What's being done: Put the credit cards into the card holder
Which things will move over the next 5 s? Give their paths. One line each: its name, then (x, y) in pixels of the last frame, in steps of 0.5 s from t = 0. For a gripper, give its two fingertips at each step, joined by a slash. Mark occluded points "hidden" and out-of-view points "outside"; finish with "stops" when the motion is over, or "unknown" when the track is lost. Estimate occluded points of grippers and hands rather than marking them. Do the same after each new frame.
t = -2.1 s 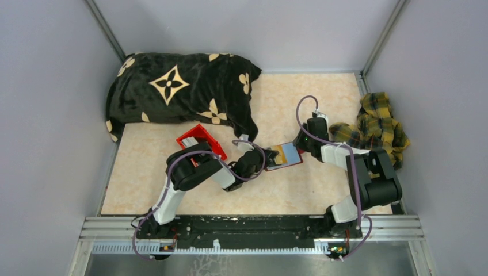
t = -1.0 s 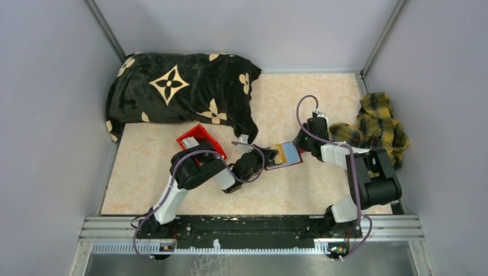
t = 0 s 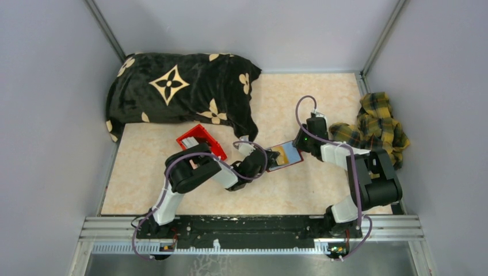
gold credit card: (281, 156) (281, 155) (280, 157) (278, 159) (275, 161) (272, 163) (268, 164) (264, 167) stops
red card holder: (283, 156) (283, 156) (280, 158) (278, 160) (275, 162) (271, 164) (268, 167) (264, 170) stops
robot's left gripper: (278, 153)/(278, 153) (278, 151)/(278, 151) (278, 152)/(284, 149) (273, 157)/(283, 153) (272, 157)/(285, 153) (266, 161)/(280, 157) (264, 162)/(282, 159) (261, 166)/(278, 161) stops
robot's right gripper: (293, 144)/(297, 145) (293, 144)/(297, 146) (293, 144)/(297, 146) (292, 145)/(296, 147) (288, 148)/(292, 149) (288, 149)/(292, 150) (285, 150)/(288, 151) (283, 153)/(286, 154) (280, 158)/(283, 159) (284, 159)/(288, 160) (286, 164)/(290, 165)

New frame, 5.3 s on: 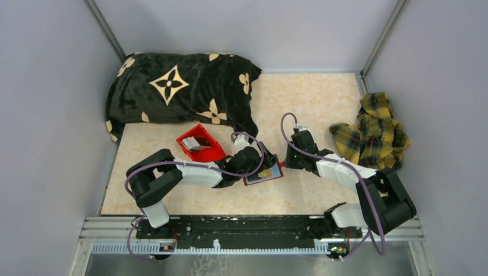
robot's left gripper: (261, 167)/(276, 160) (260, 167)/(276, 160) (256, 169)/(273, 163) (254, 171)/(272, 165) (249, 171)/(266, 166) (250, 172)/(267, 167) (251, 171)/(265, 167) (248, 177)/(262, 172) (243, 170)/(259, 169) (251, 166)/(256, 167) (253, 170)/(256, 171)

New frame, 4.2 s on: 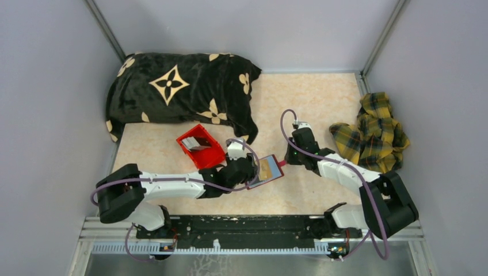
robot's left gripper: (245, 166)/(256, 166) (253, 169)/(255, 169) (255, 170)/(257, 170) (259, 171)/(261, 172) (261, 172)/(263, 172) (256, 168)/(258, 169) (254, 172)/(257, 173) (258, 171)/(260, 172) stops

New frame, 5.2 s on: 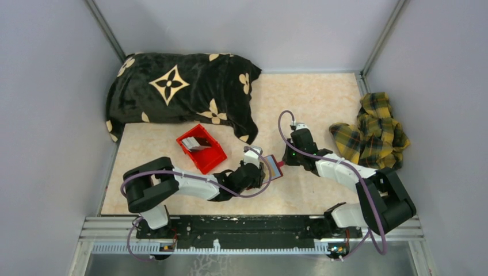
robot's left gripper: (259, 172)/(264, 174) (260, 171)/(266, 173) (265, 167)/(271, 169) (263, 164)/(270, 166) (257, 169)/(264, 170) (258, 170)/(265, 171) (262, 168)/(270, 169) (264, 168)/(272, 169) (258, 161)/(270, 162) (234, 179)/(243, 179) (239, 181)/(239, 181)
robot's right gripper: (283, 159)/(284, 159) (283, 159)/(284, 159) (283, 159)/(284, 159) (282, 159)/(283, 159) (281, 159)/(282, 159) (281, 158)/(282, 159) (280, 159)/(281, 159) (280, 159)/(281, 159) (282, 158)/(283, 158) (277, 157)/(278, 157) (272, 159)/(274, 159)

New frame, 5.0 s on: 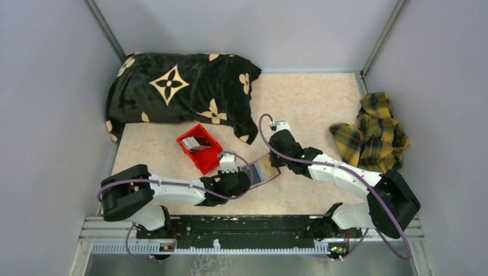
red card holder: (260, 171) (255, 173) (253, 174) (251, 175) (250, 176) (251, 176) (253, 176) (253, 175) (251, 177) stops
robot's left gripper: (241, 181)/(241, 181) (244, 180)/(244, 180) (244, 180)/(244, 180) (239, 182)/(239, 182) (229, 186)/(229, 186) (226, 170)/(226, 170) (242, 160)/(242, 160) (255, 160)/(255, 160) (253, 170)/(253, 170) (250, 173)/(250, 173) (248, 173)/(248, 173)
robot's right gripper: (270, 158)/(271, 158) (254, 166)/(255, 166) (243, 174)/(244, 174) (235, 180)/(239, 179) (229, 184)/(235, 182) (227, 183)/(233, 180) (247, 170)/(260, 167) (261, 171)/(274, 170) (259, 173)/(271, 174) (255, 173)/(266, 174) (247, 181)/(256, 180)

